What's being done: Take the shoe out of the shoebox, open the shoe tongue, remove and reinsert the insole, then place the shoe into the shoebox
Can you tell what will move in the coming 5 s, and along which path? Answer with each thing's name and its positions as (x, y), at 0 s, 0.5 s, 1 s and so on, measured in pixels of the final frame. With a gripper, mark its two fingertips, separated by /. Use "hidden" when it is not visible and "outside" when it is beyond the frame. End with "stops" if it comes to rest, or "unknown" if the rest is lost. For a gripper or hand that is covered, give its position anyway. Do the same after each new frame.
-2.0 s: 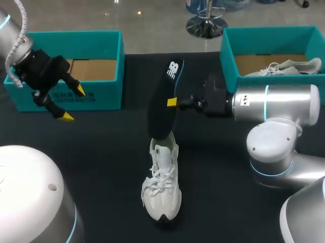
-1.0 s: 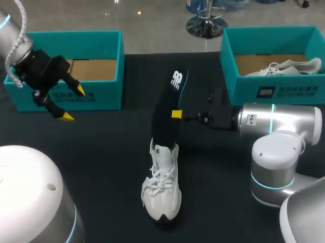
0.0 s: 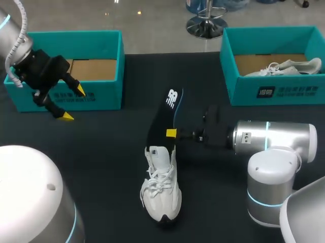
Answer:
black insole with white logo: (164, 129) (163, 138) (163, 139) (163, 139) (162, 141) (161, 145) (160, 149) (160, 154) (160, 157) (160, 162) (160, 169)
robot's right gripper: (166, 134)/(167, 134) (164, 145)/(164, 145) (163, 145)/(166, 146) (156, 130)/(167, 130) (161, 129)/(165, 129) (162, 131)/(162, 131) (158, 145)/(159, 145) (156, 145)/(161, 145) (159, 132)/(162, 132) (158, 140)/(158, 140) (156, 148)/(158, 148)

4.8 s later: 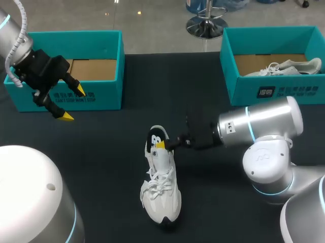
black insole with white logo: (159, 170) (160, 169) (160, 169) (160, 171) (159, 177) stops
robot's right gripper: (156, 149)/(157, 149) (154, 140)/(161, 141) (159, 136)/(161, 136) (159, 141)/(159, 141) (157, 150)/(158, 150) (151, 134)/(163, 134) (150, 126)/(167, 128) (147, 138)/(169, 142) (149, 136)/(164, 136) (153, 136)/(153, 136) (157, 147)/(157, 147)

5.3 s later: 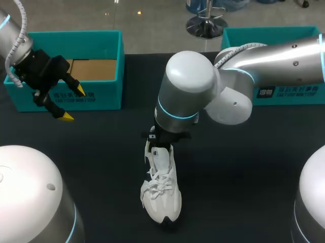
robot's right gripper: (159, 150)/(159, 150) (157, 153)/(157, 153) (162, 147)/(162, 147) (158, 159)/(158, 159) (157, 158)/(157, 158) (161, 142)/(161, 142) (158, 152)/(158, 152) (157, 156)/(158, 156) (148, 157)/(164, 157) (142, 153)/(168, 153) (141, 153)/(166, 152)

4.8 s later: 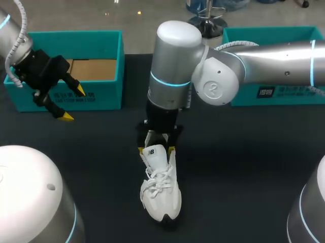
robot's right gripper: (142, 153)/(165, 152) (141, 152)/(168, 151) (144, 149)/(172, 148) (147, 150)/(176, 148) (151, 160)/(171, 158) (162, 163)/(162, 163) (156, 153)/(156, 153) (157, 143)/(163, 140) (144, 148)/(164, 131) (153, 149)/(161, 126) (159, 139)/(164, 115)

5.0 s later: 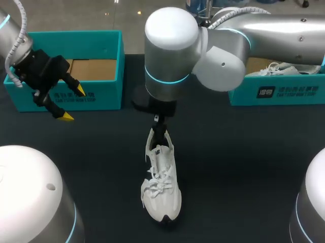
black insole with white logo: (161, 177) (161, 177) (161, 177) (161, 177) (160, 178) (175, 135) (175, 112) (171, 111) (210, 83) (252, 58) (263, 52)
white sneaker: (161, 175) (161, 175) (161, 175) (161, 176) (160, 177) (175, 133) (175, 108) (171, 107) (211, 79) (253, 55) (263, 48)
robot's right gripper: (159, 139)/(164, 115) (155, 142)/(159, 120) (157, 141)/(160, 120) (158, 136)/(159, 131) (159, 131)/(159, 128) (174, 85)/(174, 83) (179, 62)/(180, 60) (176, 61)/(176, 59) (216, 40)/(217, 38) (266, 12)/(266, 11) (272, 9)/(272, 7)

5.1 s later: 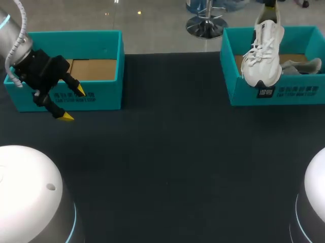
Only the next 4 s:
black insole with white logo: (264, 52) (284, 45) (293, 39) (295, 35) hidden hidden hidden hidden hidden
white sneaker: (264, 48) (284, 40) (293, 34) (293, 31) (286, 29) (278, 27) (279, 27) (281, 32) (279, 38)
robot's right gripper: (272, 9)/(272, 7) (294, 2)/outside outside outside (310, 3)/(312, 2) (311, 5)/(313, 4) (314, 9)/(316, 8) (318, 17)/(320, 16) (315, 23)/(317, 23)

